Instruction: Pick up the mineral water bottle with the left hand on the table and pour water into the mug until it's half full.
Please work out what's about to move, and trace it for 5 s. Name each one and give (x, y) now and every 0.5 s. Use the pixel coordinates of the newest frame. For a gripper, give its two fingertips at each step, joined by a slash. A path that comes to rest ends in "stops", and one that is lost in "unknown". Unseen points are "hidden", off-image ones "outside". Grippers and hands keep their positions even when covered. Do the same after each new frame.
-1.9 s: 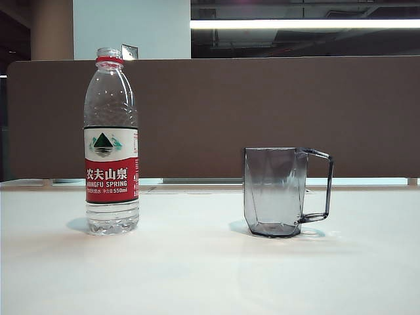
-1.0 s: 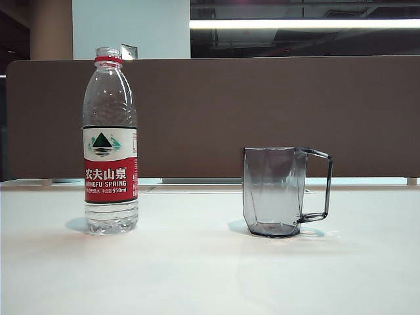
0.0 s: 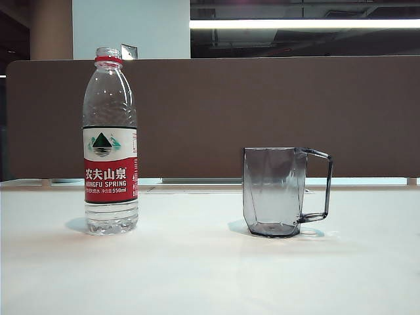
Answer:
clear water bottle with red label: (111, 143) (111, 143) (111, 143) (111, 143) (111, 143) (111, 143) (111, 143) (111, 143) (110, 143) (113, 141) (127, 133)
robot's left gripper: outside (26, 71)/(28, 70) (67, 95)/(69, 95) (52, 98)/(100, 86) (72, 123)/(120, 115) (82, 134)/(129, 125) (92, 145)/(138, 138) (98, 148)/(143, 141) (104, 148)/(148, 140) (113, 146)/(138, 142) (116, 144)/(140, 140)
robot's right gripper: outside outside outside (335, 8)/(335, 8) (333, 7)/(333, 7) (333, 7)/(333, 7) (333, 7)/(333, 7) (341, 30)/(341, 30) stops

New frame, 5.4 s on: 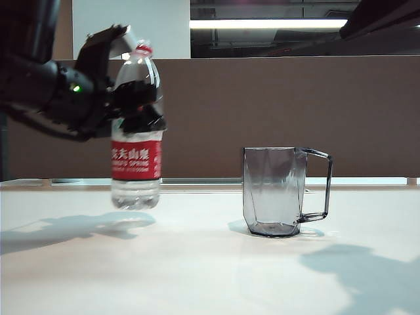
clear water bottle with red label: (138, 127) (176, 122) (204, 123) (216, 130) (215, 133) (215, 135) (215, 139) (215, 141) (215, 140) (216, 135) (216, 133)
robot's left gripper: (141, 129)/(164, 126) (176, 122)/(199, 120) (217, 126)/(239, 127) (218, 131)/(238, 139) (220, 132)/(236, 147) (222, 131)/(233, 152) (224, 136)/(232, 159) (225, 135)/(231, 159) (225, 133)/(227, 160) (227, 124)/(228, 151) (228, 124)/(227, 151)

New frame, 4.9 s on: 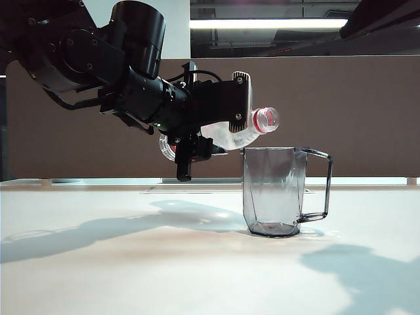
robot's left gripper: (228, 124)/(227, 151) (228, 124)/(227, 151) (229, 123)/(226, 151) (228, 123)/(225, 151) (222, 124)/(219, 151) (222, 124)/(219, 151) (222, 123)/(219, 150) stops

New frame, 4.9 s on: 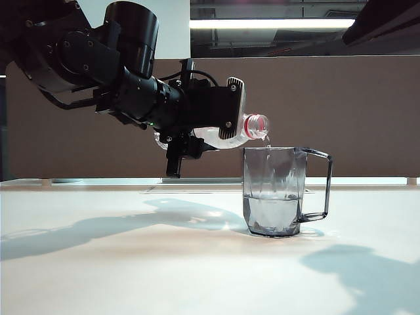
clear water bottle with red label: (209, 131) (209, 130) (209, 130) (208, 126) (197, 104) (177, 90) (133, 89) (106, 105) (90, 124) (93, 141) (93, 142)
robot's left gripper: (222, 121)/(219, 148) (222, 120)/(219, 147) (222, 120)/(219, 147) (220, 121)/(222, 147) (199, 101)/(215, 116) (179, 90)/(199, 94) (139, 90)/(162, 90) (107, 110)/(131, 110) (94, 125)/(119, 125) (98, 142)/(123, 142) (98, 142)/(123, 142)

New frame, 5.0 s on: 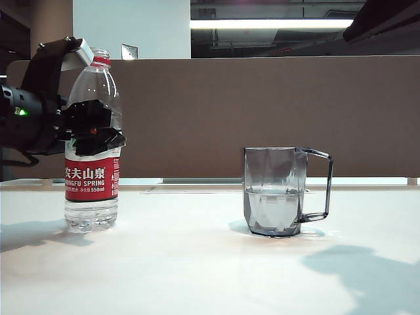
robot's left gripper: (98, 142)/(123, 142) (89, 136)/(134, 135) (74, 131)/(120, 130) (53, 130)/(101, 128) (53, 103)/(54, 102) (34, 87)/(36, 86) (6, 37)/(8, 36) outside outside stops

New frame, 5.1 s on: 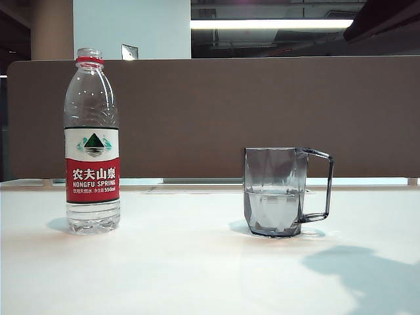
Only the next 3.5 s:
robot's right gripper: (346, 35)/(346, 35) (346, 35)/(346, 35) (414, 77)/(414, 77) outside outside outside outside outside

